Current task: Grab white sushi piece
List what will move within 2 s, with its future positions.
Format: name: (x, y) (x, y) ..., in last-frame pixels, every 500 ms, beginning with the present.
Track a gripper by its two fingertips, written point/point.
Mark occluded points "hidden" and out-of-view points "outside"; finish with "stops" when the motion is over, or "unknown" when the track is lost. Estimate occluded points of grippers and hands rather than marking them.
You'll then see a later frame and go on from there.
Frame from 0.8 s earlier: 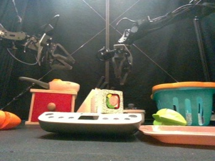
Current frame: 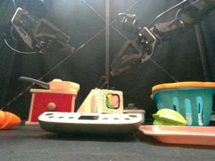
left gripper: (73, 50)/(69, 39) (70, 51)/(65, 40) (68, 49)/(63, 39) (67, 51)/(62, 40) (67, 52)/(62, 42)
right gripper: (112, 75)/(112, 67) (103, 86)/(103, 79) (99, 95)/(99, 88) (99, 100)/(98, 93) (99, 103)/(98, 95)

